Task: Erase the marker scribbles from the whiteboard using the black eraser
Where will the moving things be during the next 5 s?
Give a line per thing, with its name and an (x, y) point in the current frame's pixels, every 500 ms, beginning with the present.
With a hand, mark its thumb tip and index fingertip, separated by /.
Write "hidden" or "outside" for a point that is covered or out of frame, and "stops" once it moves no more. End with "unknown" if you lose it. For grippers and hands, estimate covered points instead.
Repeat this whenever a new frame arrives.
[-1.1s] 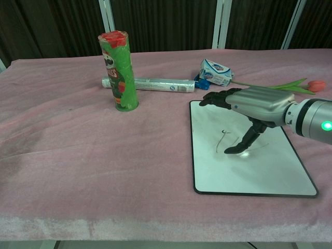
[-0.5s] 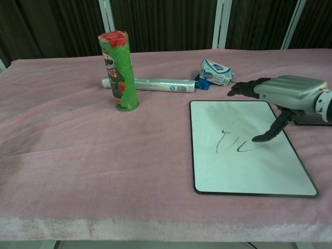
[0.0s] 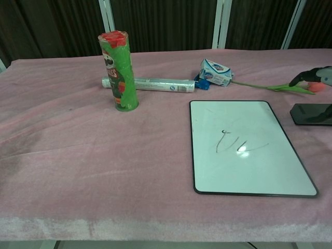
black eraser: (316, 114) (316, 114) (317, 117) (319, 115) (316, 104) (253, 104) (229, 119) (229, 125) (239, 141) (245, 142) (253, 135)
five-fingered robot hand: (307, 120)/(289, 86) (312, 127)/(306, 105) (306, 123)/(308, 108) (305, 122)/(310, 106) (301, 110)/(308, 95) (238, 112)/(241, 95) (220, 127)/(218, 110) (218, 135)/(217, 116) (227, 153)/(224, 131) (232, 155)/(230, 133) (239, 147)/(239, 126)

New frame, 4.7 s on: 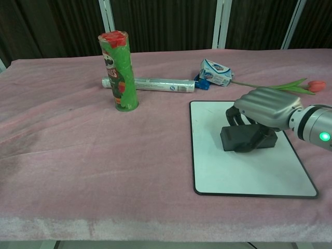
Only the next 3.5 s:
black eraser: (248, 137) (257, 133) (254, 148) (257, 130) (276, 117) (328, 131) (323, 128) (315, 113)
five-fingered robot hand: (234, 150)/(233, 128) (242, 145)/(242, 125) (239, 162)/(238, 138) (242, 142)/(242, 120) (262, 127)/(264, 107) (319, 141)/(320, 120) (320, 143)/(297, 103) outside

